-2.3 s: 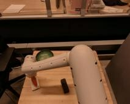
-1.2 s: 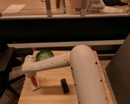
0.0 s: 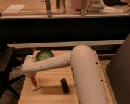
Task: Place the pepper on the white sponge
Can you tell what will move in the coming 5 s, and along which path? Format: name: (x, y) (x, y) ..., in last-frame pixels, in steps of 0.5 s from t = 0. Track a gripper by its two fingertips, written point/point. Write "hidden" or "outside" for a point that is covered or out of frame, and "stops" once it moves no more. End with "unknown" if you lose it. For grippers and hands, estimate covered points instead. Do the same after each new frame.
robot's right gripper: (31, 79)/(29, 80) (31, 79)/(28, 80) (31, 79)/(28, 80) (31, 79)/(28, 80) (31, 79)/(27, 81) (31, 79)/(27, 81) stops

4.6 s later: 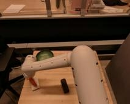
robot's right gripper: (29, 80)/(27, 81) (29, 80)/(27, 81) (29, 80)/(26, 82) (29, 80)/(26, 82) (29, 80)/(26, 82) (29, 80)/(25, 83) stops

